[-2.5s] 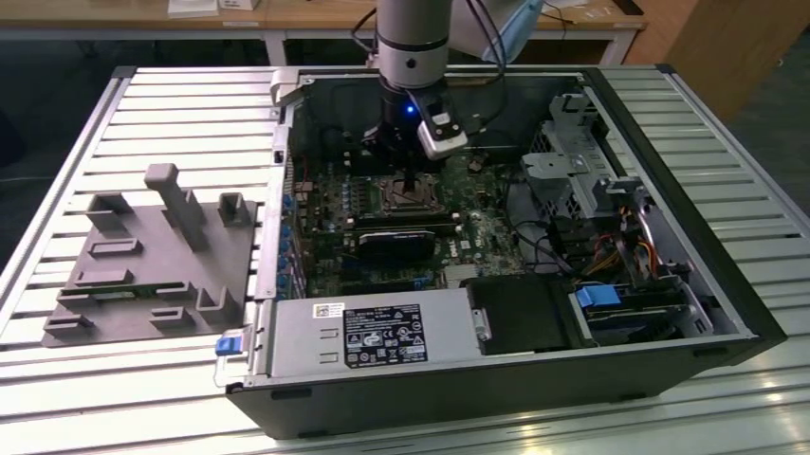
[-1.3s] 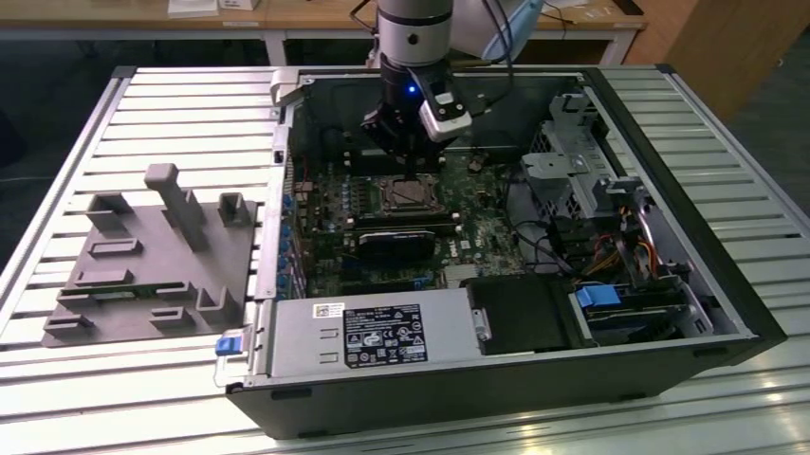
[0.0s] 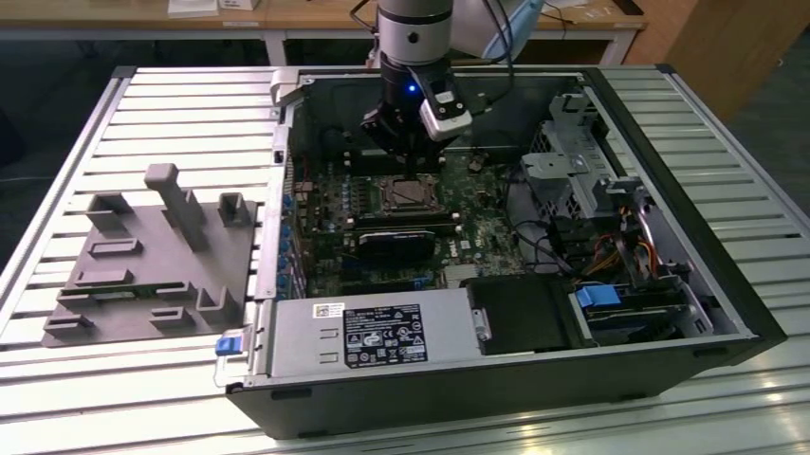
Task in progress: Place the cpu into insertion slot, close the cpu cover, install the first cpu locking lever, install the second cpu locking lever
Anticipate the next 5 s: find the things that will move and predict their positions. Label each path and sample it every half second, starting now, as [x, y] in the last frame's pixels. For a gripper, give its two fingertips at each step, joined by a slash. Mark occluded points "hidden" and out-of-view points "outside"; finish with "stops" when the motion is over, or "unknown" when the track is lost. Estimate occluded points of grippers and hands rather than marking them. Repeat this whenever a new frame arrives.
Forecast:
gripper: [413, 174]/[412, 174] [413, 176]/[413, 176] [414, 180]/[413, 180] [414, 183]/[414, 183] [415, 188]/[415, 188] [416, 192]/[415, 192] [416, 197]/[416, 196] [409, 199]/[409, 199] [404, 200]/[404, 200] stops

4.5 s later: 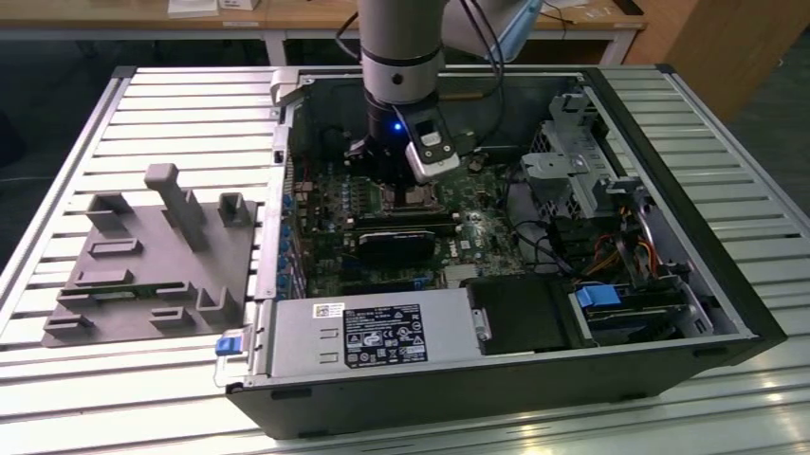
gripper: [402, 202]/[402, 202] [401, 203]/[401, 203] [401, 203]/[400, 203] [400, 204]/[400, 204] [400, 205]/[399, 205] [399, 206]/[398, 206] [396, 207]/[396, 207] [392, 208]/[392, 208] [389, 209]/[389, 209] stops

